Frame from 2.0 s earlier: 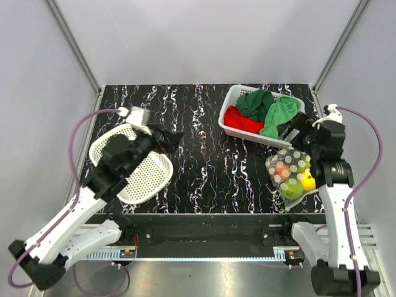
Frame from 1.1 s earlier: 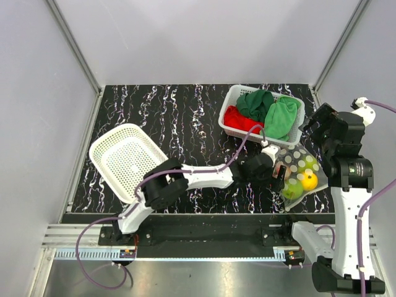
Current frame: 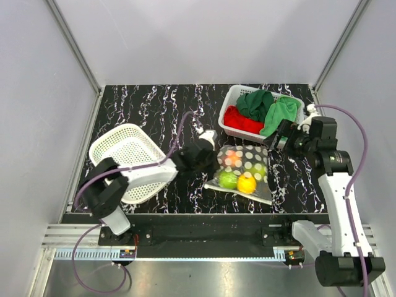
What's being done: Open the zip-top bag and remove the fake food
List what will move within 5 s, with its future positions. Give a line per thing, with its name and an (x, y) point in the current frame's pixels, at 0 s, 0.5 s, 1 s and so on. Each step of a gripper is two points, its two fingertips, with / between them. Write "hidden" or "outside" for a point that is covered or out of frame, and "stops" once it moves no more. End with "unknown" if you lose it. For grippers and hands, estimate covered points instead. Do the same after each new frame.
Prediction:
polka-dot zip-top bag: (241, 173) (238, 172) (239, 172) (240, 173) (228, 172) (221, 169) (226, 166) (229, 164) stops
green apple: (228, 180) (222, 179) (226, 182) (230, 184) (222, 185) (217, 183) (223, 177) (226, 176) stops
yellow fruit: (246, 184) (241, 182) (244, 182) (248, 183) (239, 177) (234, 173) (238, 170) (241, 169) stops
orange peach: (232, 159) (225, 160) (227, 163) (228, 166) (216, 167) (208, 167) (212, 166) stops
green pear: (256, 171) (251, 172) (252, 171) (252, 170) (240, 164) (234, 159) (239, 156) (242, 155) stops
robot's left gripper: (217, 167)/(220, 167) (195, 183)/(210, 188) (206, 185)/(212, 187) (218, 192)/(218, 192) (223, 201)/(223, 201) (215, 195)/(215, 195) (226, 186)/(226, 186) (227, 189)/(227, 189) (227, 189)/(227, 189) (228, 188)/(228, 188) (229, 186)/(229, 186)
robot's right gripper: (265, 141)/(283, 148) (237, 160)/(254, 162) (228, 187)/(243, 187) (228, 201)/(237, 206) (228, 191)/(237, 198) (220, 181)/(231, 186) (224, 201)/(229, 204) (222, 195)/(225, 196) (222, 192)/(225, 194) stops

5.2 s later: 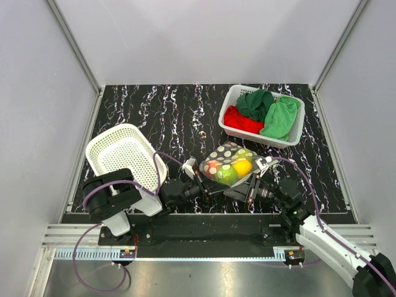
yellow fruit: (242, 168) (242, 169) (242, 170) (242, 171) (242, 171) (243, 172) (244, 173) (244, 173) (245, 173) (244, 173) (241, 176)
robot's left gripper: (229, 186)/(229, 186) (229, 188)/(229, 188) (228, 189)/(228, 189) (227, 190)/(227, 190) (228, 189)/(228, 189) (226, 190)/(226, 190) (220, 194)/(222, 192) (229, 194)/(235, 187) (234, 189)/(234, 189) (232, 188)/(232, 188) (227, 191)/(227, 191)
robot's right gripper: (224, 192)/(225, 192) (224, 193)/(226, 195) (225, 193)/(226, 194) (225, 193)/(226, 196) (225, 194)/(225, 196) (227, 195)/(227, 195) (228, 194)/(228, 194) (230, 197)/(230, 197) (231, 197)/(231, 197) (233, 192)/(233, 192) (235, 190)/(235, 190)

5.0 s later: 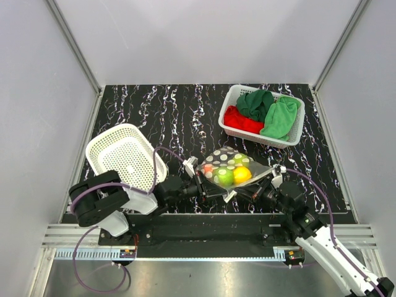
polka-dot zip-top bag: (231, 170) (233, 169) (226, 172) (214, 176) (209, 174) (205, 171) (204, 170) (205, 169) (205, 170) (206, 169) (214, 173)
green apple: (224, 177) (225, 176) (216, 177) (203, 179) (197, 178) (194, 174) (193, 172) (194, 170) (194, 172) (193, 172) (201, 175)
yellow fruit: (241, 176) (242, 174) (234, 174) (222, 177) (217, 174) (214, 170) (212, 167) (212, 166) (212, 167) (212, 166) (220, 168)
orange peach: (209, 171) (210, 170) (202, 173) (191, 178) (186, 177) (184, 174) (183, 172) (184, 172) (184, 172) hidden (208, 194)
green pear: (239, 161) (240, 160) (235, 163) (227, 168) (222, 167) (219, 164) (217, 162) (216, 160) (216, 161) (216, 161) (228, 168)
robot's left gripper: (227, 191)/(227, 191) (234, 191)/(234, 191) (218, 191)/(218, 191) (201, 194)/(201, 194) (192, 196)/(192, 196) (195, 189)/(195, 189) (196, 184)/(196, 184) (197, 183)/(197, 183) (197, 183)/(197, 183) (196, 187)/(198, 186) (197, 163)/(209, 168)
robot's right gripper: (235, 190)/(235, 190) (235, 189)/(235, 189) (242, 182)/(242, 182) (247, 174)/(247, 174) (244, 167)/(244, 167) (235, 166)/(250, 166) (225, 171)/(234, 174) (221, 172)/(228, 178) (222, 171)/(226, 175) (224, 172)/(224, 172) (226, 157)/(226, 157)

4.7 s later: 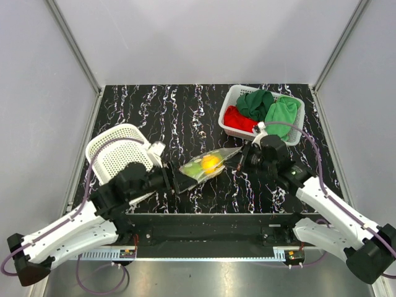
polka-dot zip-top bag: (205, 167) (223, 179) (216, 178) (205, 181) (204, 180) (208, 179) (211, 179) (215, 179) (218, 181) (217, 185) (215, 191)
green apple: (193, 170) (208, 181) (202, 183) (200, 194) (202, 198) (207, 198) (213, 198) (218, 197) (220, 197) (219, 199) (215, 204)
yellow fruit: (210, 164) (228, 171) (219, 170) (202, 175) (199, 178) (203, 179) (204, 180) (209, 180) (213, 180) (214, 181) (216, 180)
orange peach: hidden (208, 194) (206, 195) (205, 201) (206, 205) (208, 204) (212, 204) (219, 204) (222, 204) (222, 206) (223, 208)
green pear: (216, 159) (240, 176) (233, 174) (215, 173) (207, 171) (206, 169) (207, 170) (211, 170) (215, 172) (217, 174) hidden
robot's left gripper: (189, 180)/(197, 181) (193, 162)/(208, 168) (179, 147)/(197, 153) (196, 152)/(213, 159) (202, 161)/(202, 161) (201, 160)/(201, 160) (204, 158)/(204, 158) (192, 160)/(200, 164) (222, 163)/(226, 166) (217, 173)/(226, 180) (207, 177)/(222, 189)
robot's right gripper: (225, 163)/(225, 163) (227, 158)/(227, 158) (223, 164)/(223, 164) (213, 162)/(213, 162) (215, 163)/(215, 163) (218, 170)/(228, 169) (227, 173)/(227, 173) (227, 169)/(227, 169) (226, 169)/(226, 169) (228, 170)/(228, 170) (227, 172)/(227, 172)

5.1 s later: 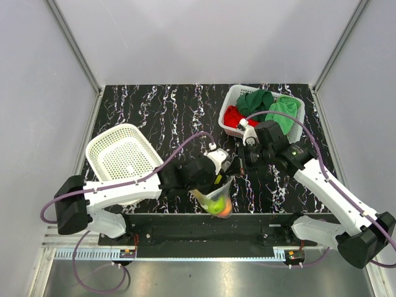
green apple: (215, 205) (224, 210) (225, 204) (225, 200) (218, 187) (172, 169) (148, 167) (148, 172) (150, 178) (148, 178) (146, 176)
yellow fruit: (217, 180) (216, 192) hidden hidden (213, 197) stops
orange peach: (223, 209) (229, 212) (232, 212) (229, 211) (227, 208) stops
robot's left gripper: (207, 179)/(223, 191) (216, 191)/(228, 206) (221, 200)/(233, 216) (220, 199)/(228, 209) (209, 180)/(220, 189) (168, 166)/(180, 167) (135, 168)/(149, 164) (138, 170)/(151, 165) (145, 175)/(165, 171) (209, 165)/(223, 174) (224, 179)/(231, 185)
robot's right gripper: (227, 173)/(227, 173) (227, 177)/(227, 177) (229, 180)/(229, 180) (231, 180)/(231, 180) (232, 178)/(232, 178) (232, 181)/(232, 181) (233, 181)/(233, 181) stops

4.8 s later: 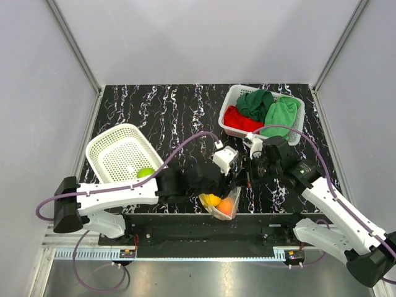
polka-dot zip-top bag: (219, 189) (219, 191) (219, 192) (219, 193) (219, 195) (217, 197) (216, 196) (221, 186) (224, 180) (224, 183) (225, 189)
green apple: (146, 176) (146, 176) (146, 174) (145, 173) (145, 172) (145, 173) hidden hidden hidden (148, 164) (147, 165)
yellow fruit: (212, 197) hidden hidden hidden hidden (208, 182) (176, 174) hidden hidden (138, 182) (137, 180)
orange peach: (225, 207) (226, 209) (226, 210) (226, 210) (225, 212) (220, 217) (219, 220) (226, 211) (232, 204) (235, 203) (235, 205)
green pear: hidden hidden hidden hidden hidden (206, 196) (204, 195) (214, 184) (222, 176) (224, 178) (223, 184)
robot's left gripper: (225, 178)/(234, 185) (215, 184)/(226, 194) (205, 189)/(220, 201) (202, 192)/(215, 201) (204, 188)/(217, 195) (202, 179)/(214, 186) (171, 168)/(185, 171) (132, 175)/(147, 171) (133, 180)/(153, 174) (188, 165)/(203, 169) (225, 177)/(230, 180)
robot's right gripper: (233, 184)/(233, 184) (233, 184)/(233, 184) (232, 184)/(232, 184) (232, 184)/(232, 184) (232, 184)/(232, 184) (232, 184)/(232, 184) (232, 184)/(232, 184) (236, 171)/(236, 171) (236, 165)/(236, 165) (225, 172)/(225, 172) (226, 177)/(226, 177)

